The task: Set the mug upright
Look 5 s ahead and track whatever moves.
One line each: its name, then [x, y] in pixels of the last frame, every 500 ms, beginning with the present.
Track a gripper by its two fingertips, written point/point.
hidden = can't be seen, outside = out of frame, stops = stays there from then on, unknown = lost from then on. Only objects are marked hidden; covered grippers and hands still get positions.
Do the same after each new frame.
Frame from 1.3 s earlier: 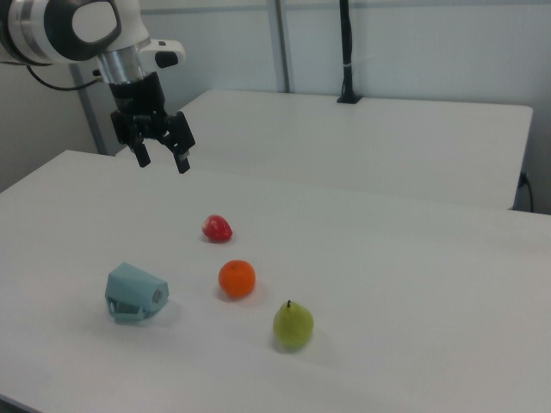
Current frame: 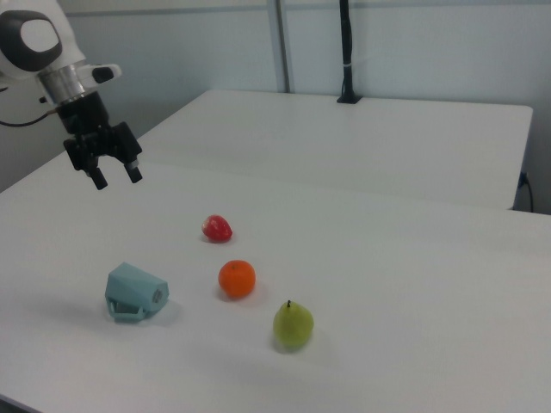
light blue mug: [135, 293] [135, 293] [135, 293] [136, 294] [136, 294] [137, 274] [137, 252] [135, 243] [127, 252] stops
black robot gripper: [102, 187]/[136, 181] [99, 215]/[125, 198] [105, 238]/[125, 224] [113, 260]/[128, 252] [120, 283]/[131, 279] [129, 265]/[138, 263] [138, 246]/[146, 246] [142, 237]/[149, 239] [138, 246]/[145, 250] [137, 218]/[162, 221] [137, 200]/[173, 202]

